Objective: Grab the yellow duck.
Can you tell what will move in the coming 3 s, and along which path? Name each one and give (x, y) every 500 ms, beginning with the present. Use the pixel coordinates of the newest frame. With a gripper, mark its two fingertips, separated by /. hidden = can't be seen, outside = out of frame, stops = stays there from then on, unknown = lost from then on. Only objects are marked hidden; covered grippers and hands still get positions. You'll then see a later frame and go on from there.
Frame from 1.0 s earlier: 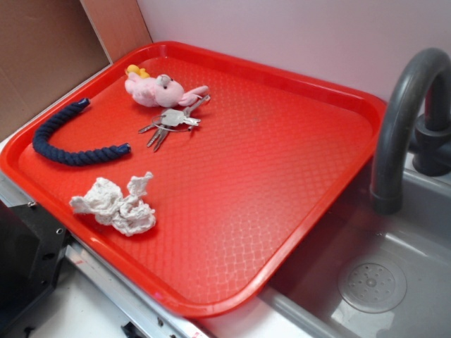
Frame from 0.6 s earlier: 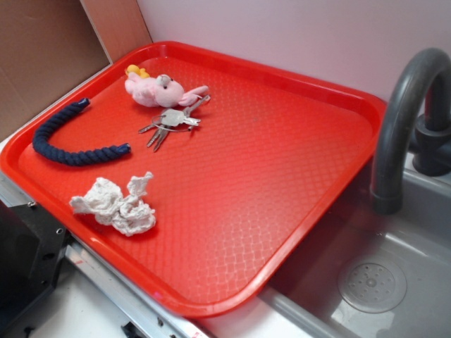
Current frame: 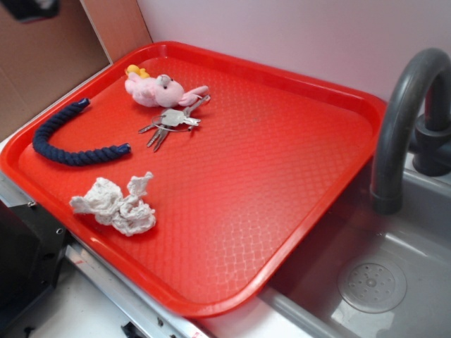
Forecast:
yellow rubber duck: (137, 74) (137, 74) (137, 74) (135, 73) (140, 73) (138, 74) (127, 54)
robot's right gripper: outside/(38, 16) (60, 43)/(111, 27) (100, 52)/(144, 38) (118, 67)/(159, 54) (116, 79)/(157, 69) (122, 82)/(152, 75) (113, 66)/(144, 59)

